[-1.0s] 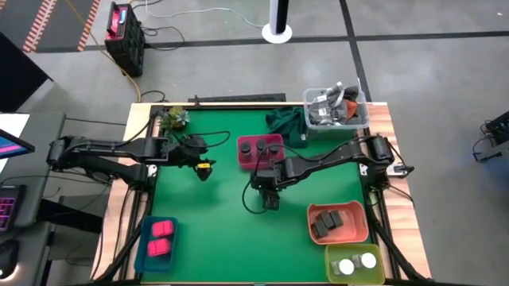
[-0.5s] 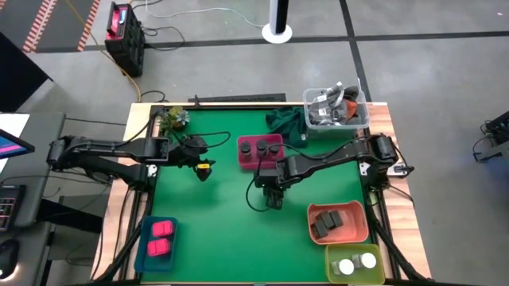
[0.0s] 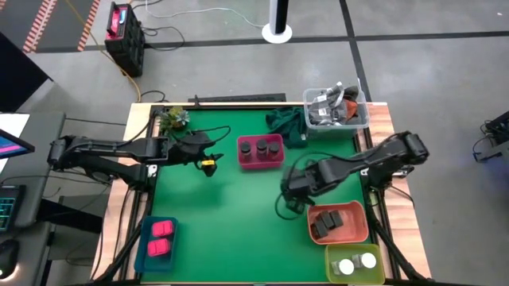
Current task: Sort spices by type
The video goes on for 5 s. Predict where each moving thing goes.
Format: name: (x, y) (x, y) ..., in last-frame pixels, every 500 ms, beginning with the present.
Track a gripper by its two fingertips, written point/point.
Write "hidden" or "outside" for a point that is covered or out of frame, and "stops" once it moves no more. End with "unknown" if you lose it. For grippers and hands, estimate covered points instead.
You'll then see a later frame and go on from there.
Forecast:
black spice box: (296, 206) (328, 212) (342, 214) (347, 217) stops
robot's left gripper: (216, 144)/(223, 154) (217, 144)/(224, 154) (220, 145)/(226, 155) (220, 146)/(226, 156) (220, 146)/(226, 156) (221, 148)/(227, 157) (223, 147)/(227, 156) (217, 143)/(221, 151) (201, 141)/(205, 147) (201, 145)/(203, 149) (204, 156)/(207, 160)
robot's right gripper: (292, 192)/(296, 184) (323, 191)/(329, 184) (345, 205)/(352, 200) (352, 214)/(361, 211) (344, 220)/(353, 217) (342, 222)/(356, 218) (332, 196)/(344, 191) (293, 171)/(299, 165) (302, 155)/(302, 152) (320, 142)/(319, 140) (325, 142)/(324, 141)

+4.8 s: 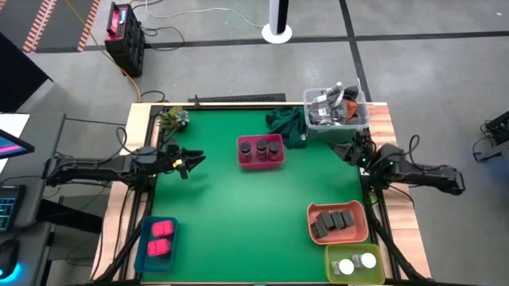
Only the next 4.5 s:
robot's left gripper: (204, 152)/(206, 156) (204, 163)/(206, 167) (201, 155)/(203, 158) stops
robot's right gripper: (326, 141)/(325, 140) (324, 142)/(323, 141) (334, 135)/(332, 134) (320, 147)/(321, 144) stops

